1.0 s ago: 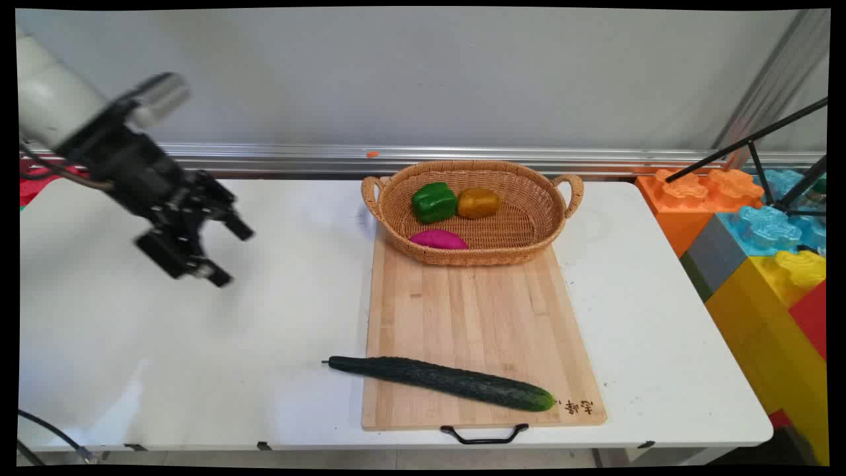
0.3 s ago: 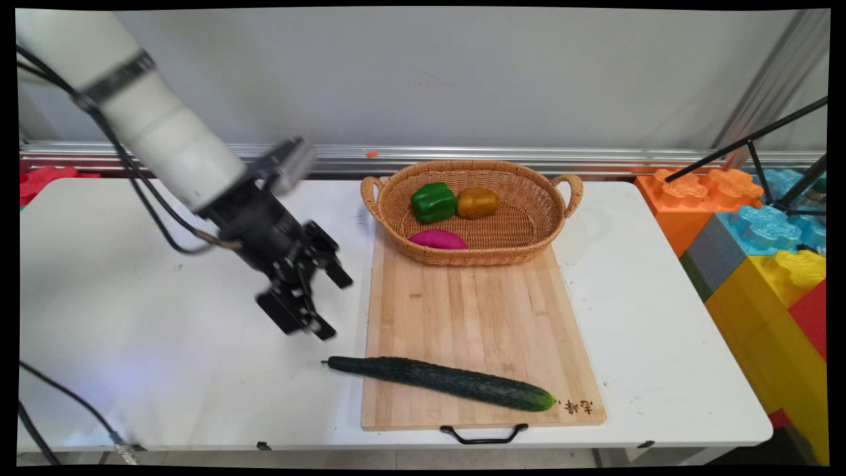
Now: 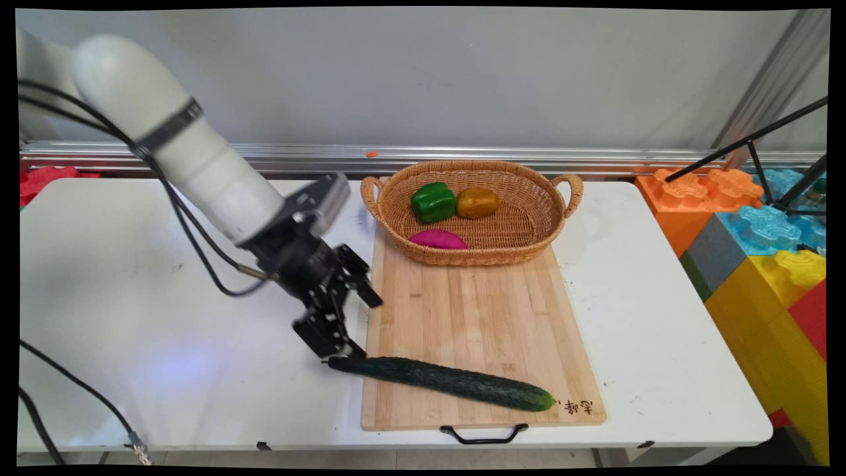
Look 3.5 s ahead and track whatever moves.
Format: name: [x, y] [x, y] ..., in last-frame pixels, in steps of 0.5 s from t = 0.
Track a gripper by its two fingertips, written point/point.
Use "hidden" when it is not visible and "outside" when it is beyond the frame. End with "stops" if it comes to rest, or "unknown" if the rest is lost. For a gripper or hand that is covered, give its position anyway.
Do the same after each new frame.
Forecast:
long green cucumber: [446, 381] [446, 381] [446, 381] [446, 381] [453, 371] [468, 323] [481, 229] [481, 190]
black robot gripper: [362, 356]/[378, 304] [382, 375]/[401, 322] [398, 386]/[415, 333] [412, 387]/[422, 349] [421, 378]/[425, 353] [436, 331]/[440, 309] [449, 240]/[449, 218] [452, 204]/[452, 182]

